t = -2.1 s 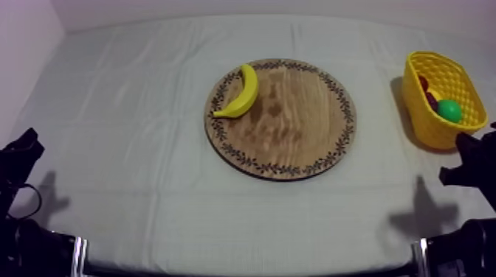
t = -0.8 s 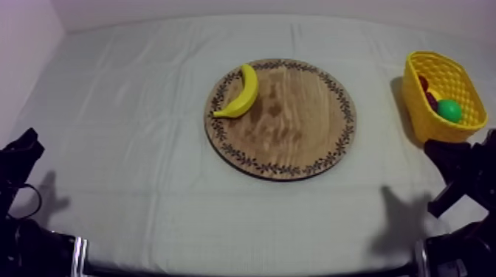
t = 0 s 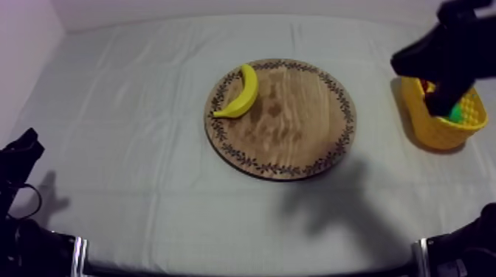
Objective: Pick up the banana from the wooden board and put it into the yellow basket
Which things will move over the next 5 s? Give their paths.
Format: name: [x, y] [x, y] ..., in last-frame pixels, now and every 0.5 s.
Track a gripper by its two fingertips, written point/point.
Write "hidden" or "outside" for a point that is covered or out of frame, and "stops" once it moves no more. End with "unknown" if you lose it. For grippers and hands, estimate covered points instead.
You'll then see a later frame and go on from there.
robot's right gripper: [397, 58]/[397, 58] [301, 22]/[301, 22] [248, 20]/[248, 20] [237, 21]/[237, 21] [243, 1]/[244, 1] outside/[268, 2] [232, 9]/[294, 18] [241, 71]/[295, 73] [228, 87]/[278, 88] [224, 83]/[269, 85] [234, 91]/[263, 92]

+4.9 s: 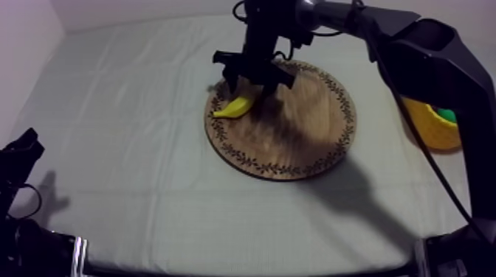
yellow banana: [244, 96] [243, 96] [243, 71] [253, 25] [270, 12] [347, 9] [430, 16] [475, 28] [476, 47] [459, 84] [444, 95]
robot's right gripper: [233, 89]/[265, 90] [238, 92]/[258, 92] [240, 63]/[260, 64] [251, 14]/[274, 17] outside/[294, 3] outside [430, 3]/[448, 6] [473, 20]/[488, 22] [476, 45]/[491, 46] [454, 81]/[470, 81] [433, 87]/[459, 88]

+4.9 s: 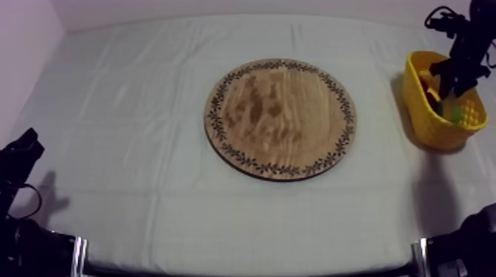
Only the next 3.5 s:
robot's right gripper: [437, 90]/[457, 90] [435, 77]/[472, 81] [452, 67]/[490, 73] [478, 65]/outside [480, 81]/outside [468, 120]/[491, 118] [466, 136]/[467, 136] [463, 135]/[463, 135]

